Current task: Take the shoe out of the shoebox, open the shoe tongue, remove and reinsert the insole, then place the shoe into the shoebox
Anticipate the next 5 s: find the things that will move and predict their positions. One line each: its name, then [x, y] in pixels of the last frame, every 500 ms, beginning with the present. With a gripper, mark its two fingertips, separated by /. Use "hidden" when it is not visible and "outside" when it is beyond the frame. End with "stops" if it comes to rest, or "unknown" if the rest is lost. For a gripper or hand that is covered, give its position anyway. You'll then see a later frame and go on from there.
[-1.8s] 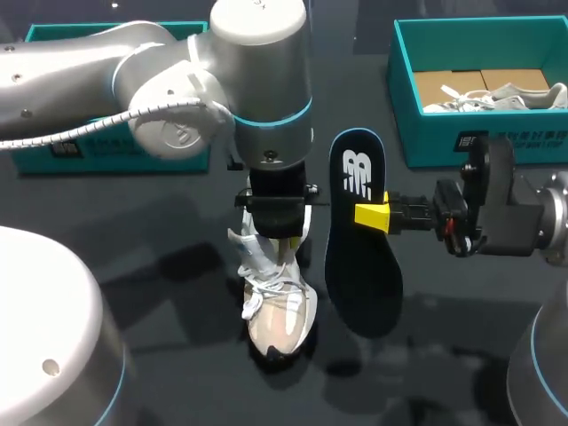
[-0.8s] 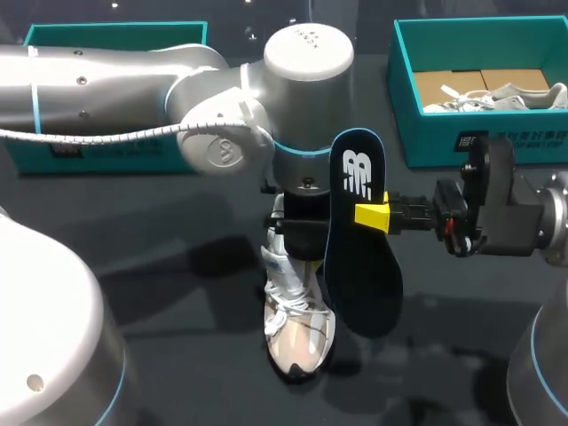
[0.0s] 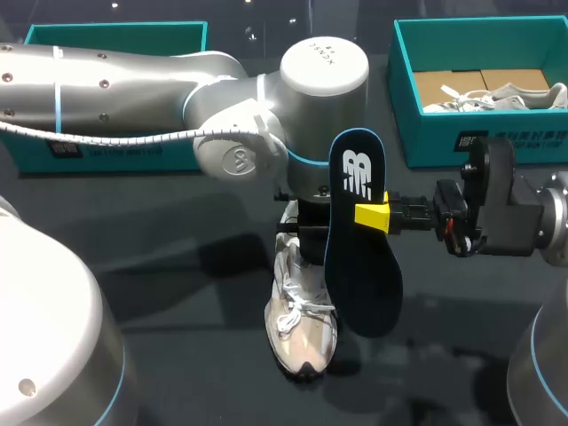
black and blue insole: [361, 236] [361, 236] [361, 236] [361, 236] [361, 236] [376, 229] [392, 207] [395, 186] [393, 172] [391, 157] [384, 149]
robot's left gripper: [331, 266]/[314, 267] [362, 214]/[312, 226] [353, 187]/[306, 210] [360, 156]/[321, 191] [350, 146]/[323, 189] [334, 127]/[320, 169] [322, 125]/[315, 166] [322, 125]/[315, 166] [322, 125]/[314, 166] [323, 124]/[314, 163] [326, 116]/[316, 154]
robot's right gripper: [353, 215]/[353, 213] [353, 215]/[353, 213] [353, 215]/[353, 213] [353, 215]/[353, 213] [353, 215]/[353, 213] [362, 208]/[362, 207] [395, 170]/[395, 170] [398, 148]/[397, 148] [398, 131]/[397, 132] [395, 123]/[395, 125] [377, 112]/[377, 113]

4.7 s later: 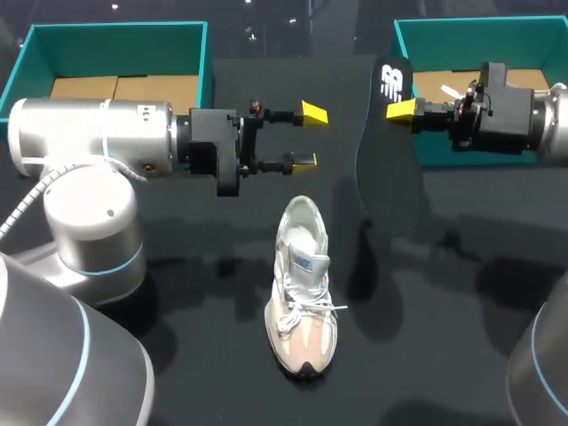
black and blue insole: [390, 152] [380, 147] [367, 150] [365, 148] [360, 149] [356, 149] [351, 147] [346, 144] [318, 144] [310, 134] [309, 121]
robot's left gripper: [325, 122]/[316, 160] [328, 120]/[318, 159] [344, 125]/[336, 158] [351, 134]/[346, 155] [358, 139]/[354, 152] [360, 142]/[358, 151] [361, 145]/[359, 151] [356, 143]/[355, 145] [320, 141]/[320, 144] [304, 140]/[304, 143] [309, 130]/[309, 134]
robot's right gripper: [386, 114]/[386, 116] [376, 112]/[376, 114] [363, 117]/[363, 119] [359, 118]/[359, 120] [350, 118]/[350, 120] [348, 119]/[348, 122] [348, 119]/[348, 121] [350, 112]/[349, 125] [373, 113]/[371, 150] [382, 116]/[380, 155] [382, 116]/[380, 155]

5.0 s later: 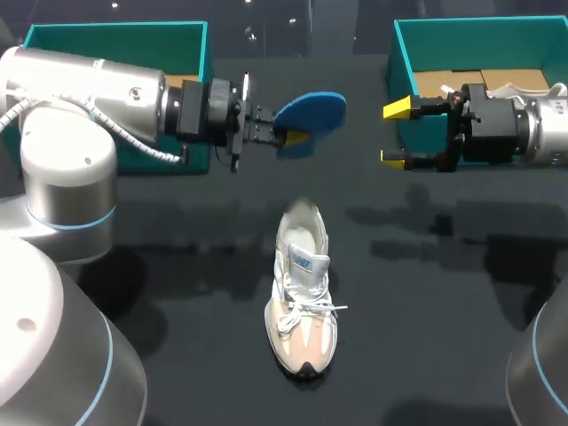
black and blue insole: [309, 121] [302, 105] [297, 113] [303, 135] [313, 156] [318, 166] [319, 171] stops
robot's left gripper: [309, 130]/[309, 134] [307, 116]/[307, 118] [297, 117]/[296, 117] [307, 128]/[308, 127] [320, 146]/[321, 145] [323, 153]/[324, 151] stops
robot's right gripper: [382, 116]/[380, 155] [382, 116]/[380, 155] [382, 116]/[380, 154] [382, 116]/[380, 154] [382, 116]/[380, 154] [383, 120]/[387, 154] [376, 110]/[397, 142] [351, 102]/[390, 131] [324, 100]/[375, 121] [297, 105]/[354, 117] [280, 113]/[338, 116]

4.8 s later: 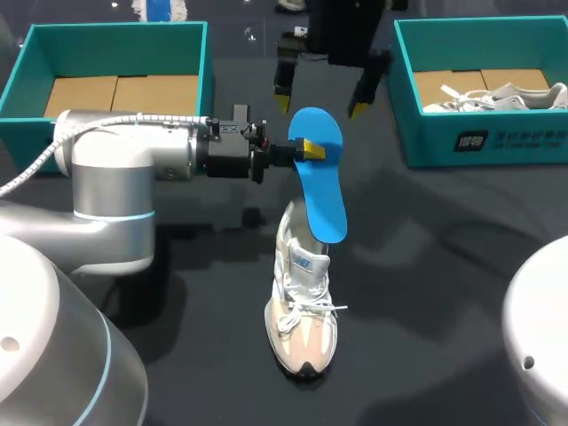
black and blue insole: [319, 172] [319, 172] [319, 172] [319, 172] [319, 172] [313, 158] [307, 143] [301, 129] [295, 115] [293, 111] [295, 123]
robot's left gripper: [324, 157]/[324, 155] [324, 157]/[324, 155] [324, 157]/[324, 155] [324, 157]/[324, 155] [324, 157]/[324, 155] [321, 149]/[321, 147] [309, 126]/[308, 125] [305, 121]/[305, 122] [301, 117]/[301, 119] [298, 126]/[298, 129] [299, 132]/[299, 135]
robot's right gripper: [284, 113]/[343, 118] [280, 102]/[340, 108] [315, 82]/[370, 99] [345, 90]/[389, 118] [355, 97]/[383, 132] [363, 109]/[378, 147] [367, 115]/[372, 153] stops

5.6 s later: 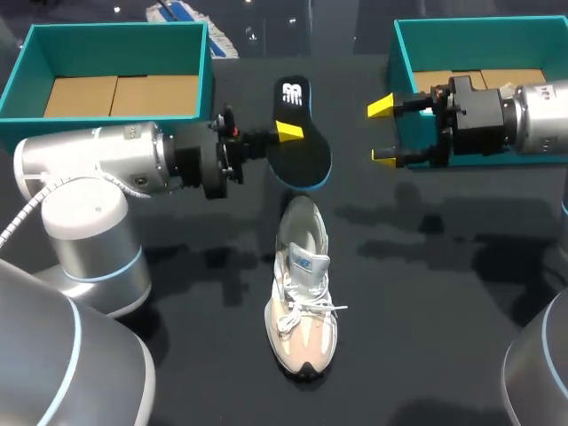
black and blue insole: [297, 138] [301, 137] [312, 135] [318, 135] [320, 136] [320, 138] [323, 138] [340, 138] [351, 136] [359, 121] [359, 121]
robot's left gripper: [302, 137]/[302, 140] [305, 136]/[305, 139] [317, 135]/[317, 138] [324, 135]/[323, 137] [323, 136]/[323, 138] [324, 137]/[323, 139] [323, 134]/[322, 145] [290, 127]/[281, 167] [280, 125]/[269, 167] [258, 113]/[245, 163] [264, 112]/[244, 161]
robot's right gripper: [367, 116]/[371, 154] [349, 125]/[356, 160] [326, 131]/[333, 160] [320, 142]/[324, 158] [317, 145]/[320, 159] [315, 151]/[316, 153] [318, 152]/[318, 154] [345, 147]/[345, 149] [348, 149]/[348, 151] [356, 138]/[356, 140] [356, 139]/[356, 140]

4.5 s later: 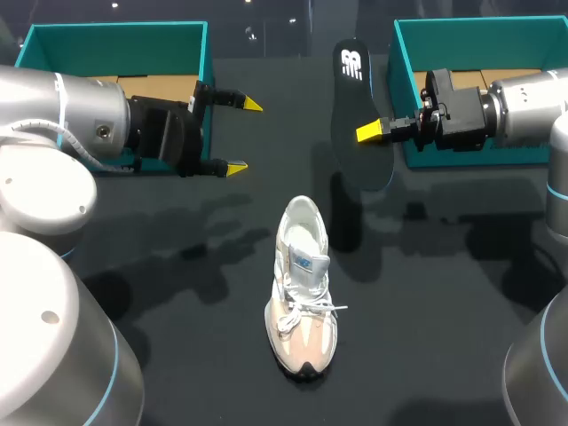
black and blue insole: [359, 121] [359, 121] [361, 120] [349, 129] [338, 141] [322, 146] [314, 150] [315, 153] [312, 153] stops
robot's left gripper: [258, 113]/[245, 163] [264, 112]/[244, 161] [246, 143]/[232, 192] [243, 180]/[238, 224] [255, 188]/[250, 230] [263, 204]/[255, 246] [267, 210]/[258, 251] stops
robot's right gripper: [356, 138]/[356, 140] [356, 139]/[356, 140] [361, 139]/[361, 140] [343, 149]/[343, 150] [335, 162]/[335, 163] [317, 169]/[317, 170] [308, 175]/[308, 175] [308, 177]/[308, 177] [296, 174]/[296, 173] [299, 180]/[299, 180] [301, 183]/[301, 183]

